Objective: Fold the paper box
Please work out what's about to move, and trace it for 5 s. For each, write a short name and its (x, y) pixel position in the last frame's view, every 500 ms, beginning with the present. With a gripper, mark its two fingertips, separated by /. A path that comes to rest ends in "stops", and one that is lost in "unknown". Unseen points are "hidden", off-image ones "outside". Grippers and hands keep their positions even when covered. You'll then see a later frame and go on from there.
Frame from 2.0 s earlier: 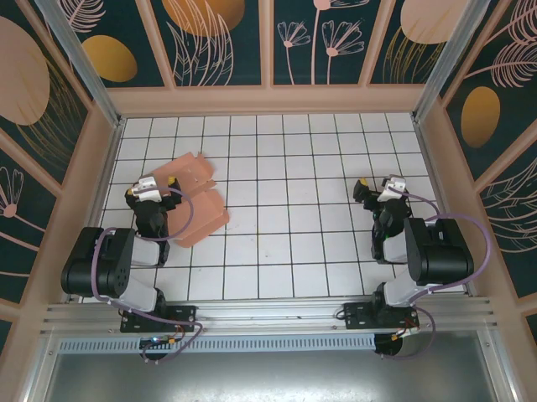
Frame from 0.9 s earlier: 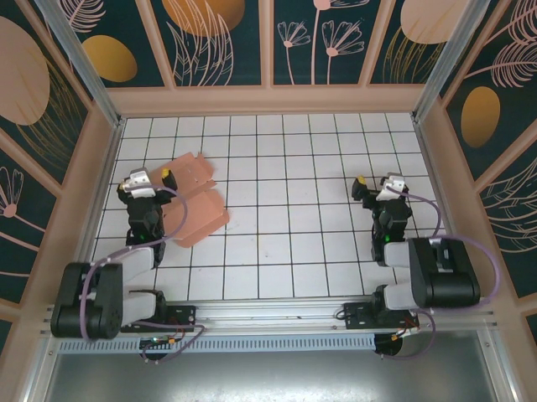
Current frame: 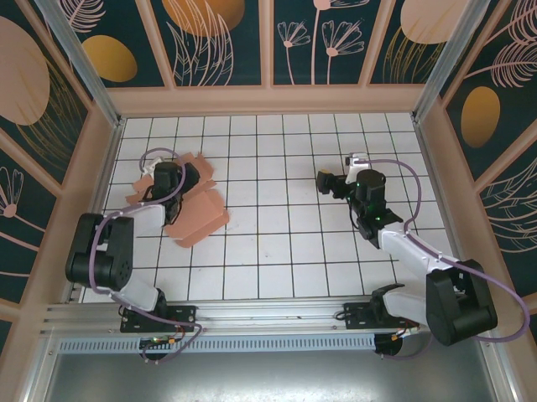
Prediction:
pink paper box: (180, 199) (199, 189) (216, 187) (233, 184) (242, 182) (248, 181) (258, 183) stops
robot's left gripper: (169, 186)/(189, 170) (203, 184)/(223, 174) (242, 176)/(263, 171) (193, 176)/(218, 166) (186, 191)/(211, 182) (189, 194)/(214, 184) (198, 192)/(222, 182) (241, 180)/(258, 173) (254, 189)/(261, 187) stops
robot's right gripper: (323, 171)/(351, 169) (320, 173)/(347, 172) (315, 174)/(340, 175) (282, 170)/(303, 169) (259, 152)/(269, 152) (280, 159)/(280, 159) (297, 166)/(308, 176) (316, 152)/(335, 159) (300, 149)/(319, 149) (291, 148)/(305, 146) (282, 149)/(292, 149)

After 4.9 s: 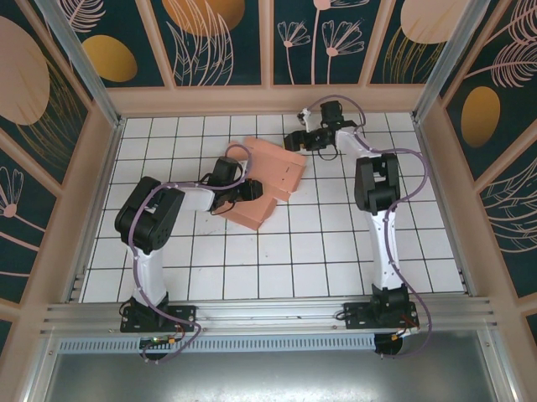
pink paper box: (258, 181) (258, 183) (271, 188) (281, 192) (283, 192) (283, 192) (283, 191) (282, 189) (281, 186) stops
robot's left gripper: (255, 191)/(261, 190) (254, 190)/(265, 189) (239, 190)/(261, 187) (243, 188)/(265, 184) (265, 194)/(279, 193) (266, 194)/(279, 193) (266, 194)/(279, 193) (266, 193)/(280, 192) (246, 191)/(269, 188) (224, 189)/(247, 182) (224, 189)/(248, 183)
robot's right gripper: (283, 146)/(295, 145) (286, 156)/(286, 156) (306, 159)/(306, 159) (320, 195)/(321, 195) (315, 184)/(325, 189) (316, 175)/(327, 180) (318, 181)/(331, 186) (321, 188)/(321, 188) (315, 180)/(316, 180) (321, 181)/(321, 181) (322, 178)/(322, 178)

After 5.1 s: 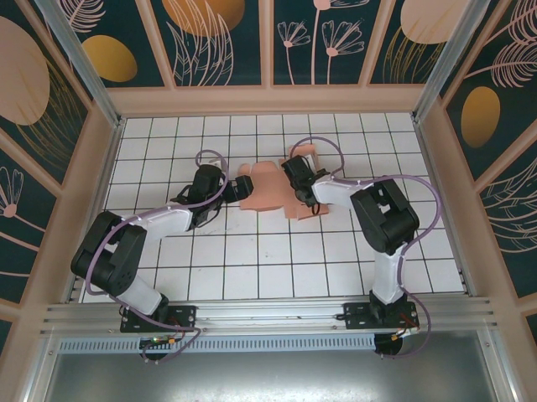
robot's left gripper: (224, 189)/(248, 183) (226, 188)/(249, 183) (227, 189)/(251, 183) (228, 189)/(252, 184) (228, 191)/(252, 186) (233, 190)/(255, 186) (244, 200)/(266, 195) (243, 193)/(265, 188) (241, 182)/(263, 179) (251, 163)/(270, 165) (259, 166)/(271, 172)
robot's right gripper: (321, 180)/(322, 180) (318, 176)/(319, 176) (324, 171)/(324, 171) (320, 175)/(321, 175) (315, 179)/(316, 179) (311, 175)/(311, 175) (314, 179)/(314, 179) (319, 182)/(319, 181) (316, 183)/(316, 183) (316, 180)/(317, 180) (313, 179)/(314, 179)

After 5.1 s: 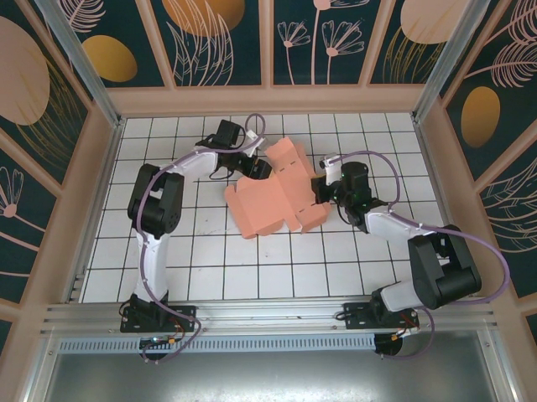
robot's left gripper: (262, 168)/(271, 173) (267, 171)/(268, 172) (262, 172)/(264, 174) (264, 172)/(268, 176) (263, 169)/(270, 175) (255, 153)/(262, 156) (268, 170)/(273, 173) (269, 179)/(273, 181) (270, 179)/(274, 181) (270, 179)/(274, 181) (263, 169)/(274, 173)

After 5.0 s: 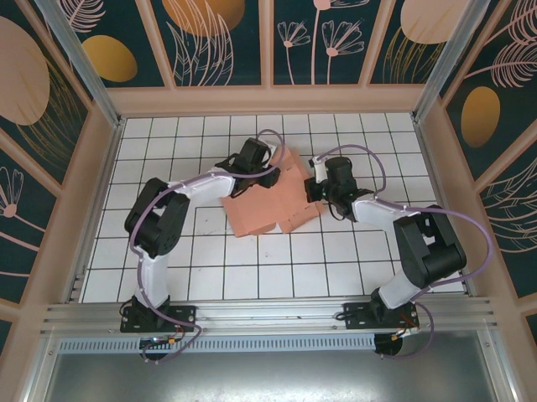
pink paper box: (272, 194) (271, 197) (270, 200) (264, 206) (264, 208) (265, 209) (265, 209) (266, 206) (267, 203) stops
robot's left gripper: (263, 169)/(274, 173) (246, 180)/(260, 182) (251, 188)/(265, 188) (269, 137)/(288, 138) (281, 154)/(294, 157) (279, 167)/(291, 169) (285, 171)/(294, 171) (284, 173)/(294, 169) (287, 170)/(292, 168) stops
robot's right gripper: (307, 182)/(307, 182) (307, 180)/(307, 180) (304, 188)/(304, 188) (293, 190)/(294, 189) (295, 189)/(295, 188) (298, 189)/(298, 189) (298, 188)/(298, 188) (299, 189)/(300, 188) (303, 186)/(303, 186) stops

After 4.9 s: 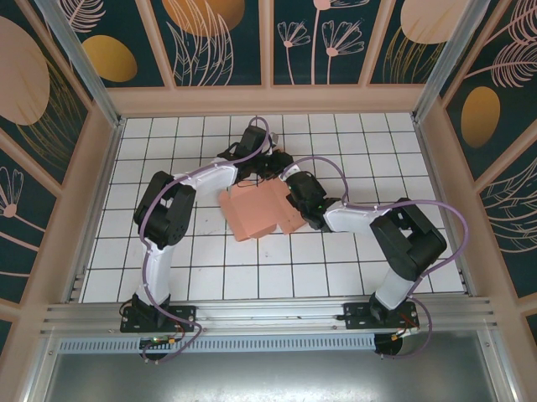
pink paper box: (266, 200) (266, 199) (268, 199) (272, 198) (274, 197) (274, 198) (275, 202) (274, 203) (273, 209) stops
robot's left gripper: (290, 169)/(294, 166) (290, 168)/(293, 166) (255, 171)/(277, 162) (225, 155)/(246, 148) (213, 151)/(234, 143) (215, 154)/(237, 149) (223, 152)/(243, 148) (241, 160)/(258, 159) (241, 173)/(257, 174) (243, 175)/(258, 179) (246, 178)/(261, 184)
robot's right gripper: (303, 183)/(303, 183) (302, 183)/(303, 183) (306, 183)/(307, 183) (303, 181)/(303, 181) (298, 170)/(299, 170) (292, 175)/(292, 174) (289, 175)/(289, 175) (289, 178)/(289, 177) stops

